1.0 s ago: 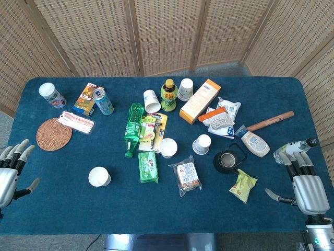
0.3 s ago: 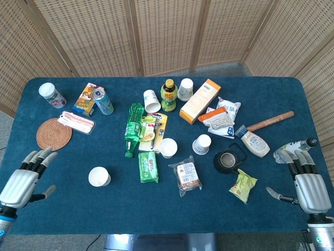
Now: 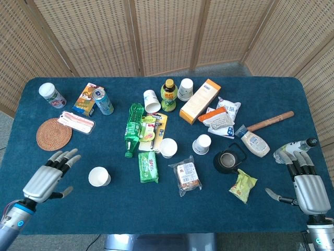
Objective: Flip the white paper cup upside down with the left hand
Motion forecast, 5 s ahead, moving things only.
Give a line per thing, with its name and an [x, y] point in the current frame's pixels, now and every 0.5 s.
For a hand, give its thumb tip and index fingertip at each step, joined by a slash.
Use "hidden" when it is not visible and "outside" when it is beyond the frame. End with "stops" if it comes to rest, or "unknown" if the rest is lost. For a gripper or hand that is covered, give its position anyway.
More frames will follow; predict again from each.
white paper cup: [100, 177] [100, 177] [100, 177] [96, 179] [83, 177] [74, 174] [87, 168] [93, 162] [92, 160] stops
left robot hand: [72, 188]/[80, 156] [93, 192]/[104, 163] [101, 189]/[112, 160] [99, 188]/[108, 163] [87, 184]/[96, 161] [76, 181]/[85, 159] [86, 179]/[97, 154] [88, 177]/[98, 148] [85, 175]/[92, 146] [88, 173]/[93, 146] [89, 172]/[93, 149]
right robot hand: [266, 189]/[280, 152] [266, 189]/[280, 152] [267, 189]/[282, 152] [267, 188]/[281, 152] [266, 189]/[280, 152] [264, 190]/[277, 153] [264, 190]/[276, 153] [263, 192]/[275, 154] stops

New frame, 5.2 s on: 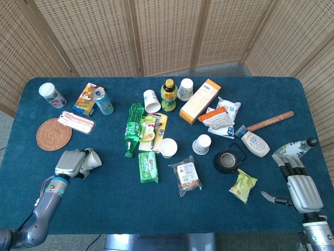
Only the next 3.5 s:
white paper cup: [90, 161] [75, 161] [73, 163] [80, 161] [86, 158] stops
left robot hand: [88, 172]/[92, 150] [73, 170]/[81, 151] [72, 170]/[81, 154] [79, 168]/[87, 153] [85, 164]/[92, 144] [77, 161]/[88, 135] [59, 164]/[67, 135] [42, 173]/[42, 143]
right robot hand: [261, 192]/[273, 155] [261, 192]/[272, 155] [261, 192]/[273, 155] [261, 193]/[273, 155] [261, 193]/[272, 156] [260, 194]/[270, 157] [260, 194]/[271, 156] [272, 186]/[287, 150]

